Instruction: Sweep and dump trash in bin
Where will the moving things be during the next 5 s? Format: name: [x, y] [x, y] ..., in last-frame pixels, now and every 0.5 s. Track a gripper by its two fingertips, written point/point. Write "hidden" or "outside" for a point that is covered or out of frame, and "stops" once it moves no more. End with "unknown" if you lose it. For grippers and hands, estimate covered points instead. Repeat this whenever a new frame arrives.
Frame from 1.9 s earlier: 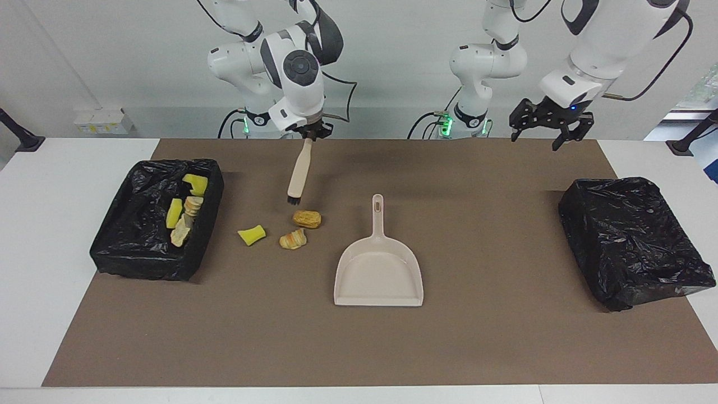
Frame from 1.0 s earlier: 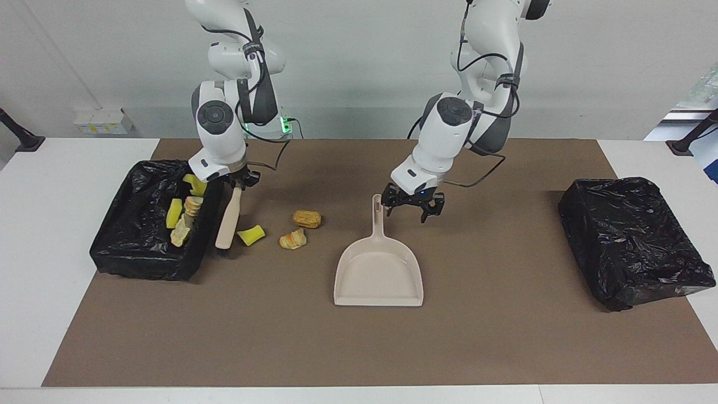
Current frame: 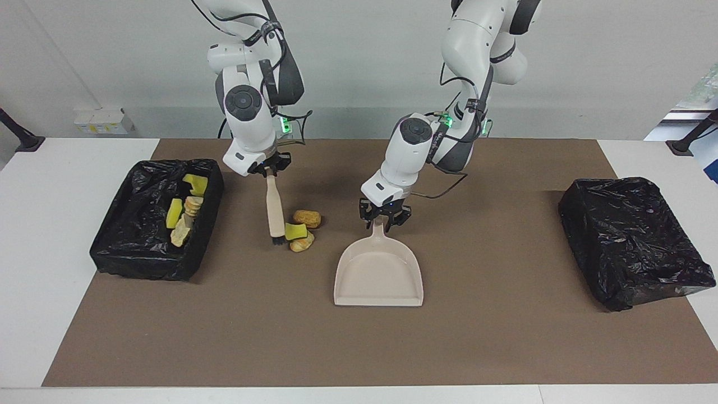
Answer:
beige hand brush: [274, 208] [262, 210] [262, 208] [265, 211] [274, 212] [291, 211] [322, 209] [351, 207] [346, 202] [337, 196] [332, 195]
beige dustpan: [379, 265] [374, 265] [383, 257] [399, 251] [397, 237] [372, 218] [366, 217] [364, 218] [363, 218] [363, 218] [376, 223]
yellow and green sponge: [295, 231] [283, 236] [283, 237] [281, 237] [285, 238] [296, 239] [335, 235] [368, 234] [366, 240] [364, 241] [375, 246]
brown oval bread roll: [306, 219] [306, 219] [306, 219] [306, 219] [308, 219] [312, 218] [367, 217] [378, 210] [378, 209] [378, 209] [390, 214]
golden croissant piece: [301, 241] [302, 240] [302, 240] [302, 240] [304, 240] [310, 238] [348, 231] [377, 228] [380, 230] [379, 230] [391, 236]
robot's left gripper: [368, 227]/[386, 230] [372, 226]/[383, 228] [382, 218]/[392, 219] [422, 219]/[432, 224] [429, 199]/[436, 206] [403, 187]/[409, 195] [398, 191]/[404, 199] [397, 192]/[402, 199] [398, 192]/[403, 200] [398, 192]/[403, 200] [406, 198]/[411, 206]
robot's right gripper: [266, 176]/[274, 175] [254, 177]/[263, 176] [255, 176]/[264, 175] [258, 181]/[267, 181] [272, 181]/[281, 181] [290, 182]/[298, 182] [314, 182]/[321, 181] [347, 178]/[354, 176] [335, 172]/[343, 170] [331, 162]/[339, 160] [327, 163]/[335, 163]

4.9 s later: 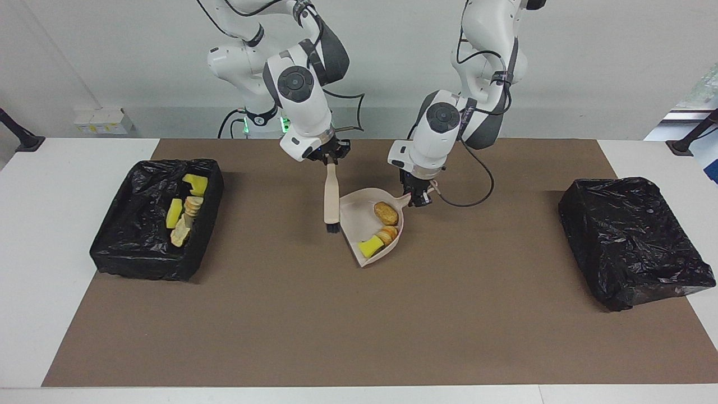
beige hand brush: [332, 195] [332, 195] [352, 188] [373, 179] [387, 174] stops
beige dustpan: [371, 222] [397, 224] [469, 221] [554, 215] [629, 211] [670, 214] [694, 214] [692, 208] [637, 199] [552, 208] [474, 228]
yellow and green sponge: [370, 246] [393, 249] [460, 241] [545, 234] [620, 228] [635, 232] [626, 242] [623, 249] stops
brown oval bread roll: [385, 213] [413, 218] [484, 215] [571, 208] [645, 203] [648, 202] [614, 208] [598, 213] hidden [598, 213] [598, 213]
golden croissant piece: [386, 236] [412, 240] [481, 239] [568, 232] [645, 227] [662, 226] [639, 225] [621, 224] hidden [619, 223] [619, 223]
robot's left gripper: [405, 197]/[410, 205] [435, 203]/[440, 212] [516, 203]/[520, 213] [614, 195]/[619, 205] [685, 185]/[693, 194] outside outside outside [689, 174]/[696, 184] [607, 187]/[611, 197] [505, 202]/[512, 211]
robot's right gripper: [327, 163]/[335, 162] [327, 164]/[336, 163] [348, 158]/[356, 158] [378, 150]/[386, 150] [381, 150]/[388, 149] [375, 148]/[396, 147] [342, 148]/[373, 147] [284, 173]/[318, 168] [207, 182]/[245, 181] [170, 174]/[210, 177] [168, 153]/[207, 157]

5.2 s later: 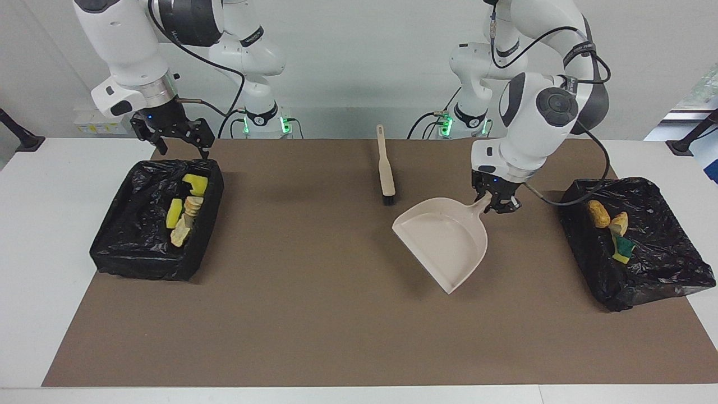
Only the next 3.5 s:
beige dustpan: [444, 237] [414, 244] [398, 256] [395, 261] stops
robot's left gripper: [478, 202]/[486, 211] [423, 202]/[434, 206] [399, 216]/[409, 218] [392, 225]/[402, 227] [386, 222]/[411, 226] [430, 210]/[463, 214] [537, 181]/[574, 181] [574, 151]/[612, 149]

